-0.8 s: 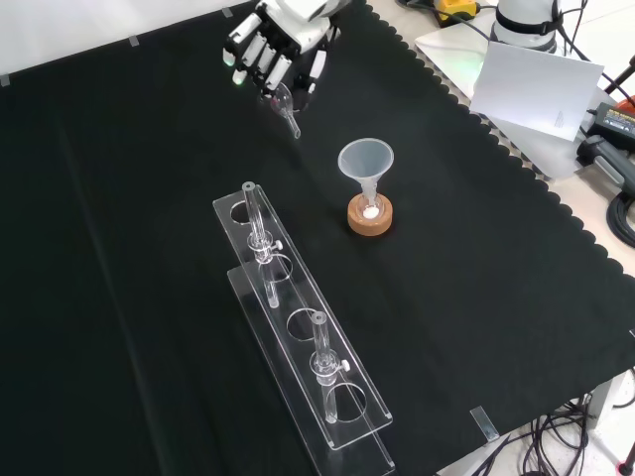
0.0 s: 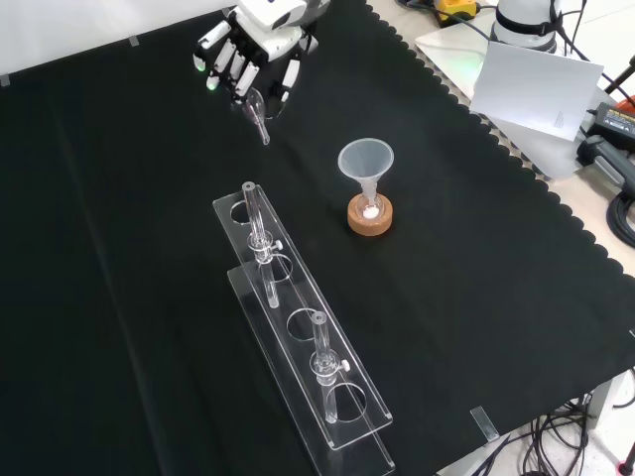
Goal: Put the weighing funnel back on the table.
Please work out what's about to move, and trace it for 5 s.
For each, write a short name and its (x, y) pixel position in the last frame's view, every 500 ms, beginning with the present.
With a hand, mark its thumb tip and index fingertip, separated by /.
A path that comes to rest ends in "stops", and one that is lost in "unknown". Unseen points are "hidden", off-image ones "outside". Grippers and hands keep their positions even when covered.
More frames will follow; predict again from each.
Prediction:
glass weighing funnel: (256, 112) (243, 118) (231, 125) (221, 133) (222, 141) (231, 147) (239, 152) (245, 154) (247, 156) stops
white robot hand: (270, 116)/(236, 108) (257, 122)/(223, 114) (247, 129)/(211, 120) (237, 137)/(201, 131) (238, 145)/(203, 140) (246, 150)/(213, 146) (254, 154)/(222, 151) (260, 156)/(227, 154) (263, 158)/(230, 155) (266, 160)/(224, 153) (270, 152)/(215, 142)

